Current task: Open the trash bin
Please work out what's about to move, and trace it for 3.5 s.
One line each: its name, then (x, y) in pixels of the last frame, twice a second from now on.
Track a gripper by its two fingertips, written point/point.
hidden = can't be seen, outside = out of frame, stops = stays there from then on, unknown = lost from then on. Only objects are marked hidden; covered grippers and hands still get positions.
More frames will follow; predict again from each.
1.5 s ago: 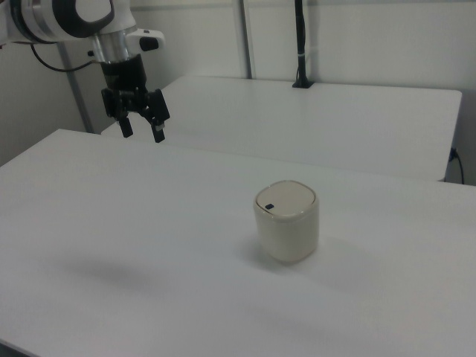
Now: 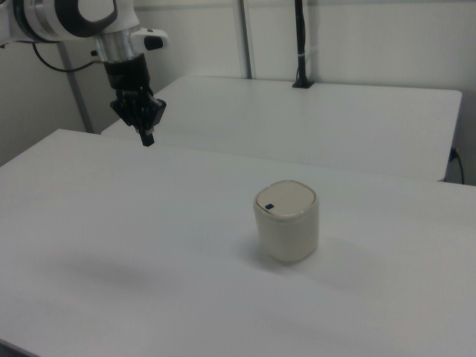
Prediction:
cream trash bin lid: (286, 198) (286, 198) (286, 198) (286, 198) (286, 198) (286, 198) (291, 187) (296, 174)
gripper: (150, 145)/(150, 145) (155, 144)/(154, 144) (205, 144)/(204, 143) (261, 174)/(261, 174) (272, 196)/(271, 196) (273, 207)/(273, 206) (271, 196)/(270, 196) (206, 152)/(205, 152)

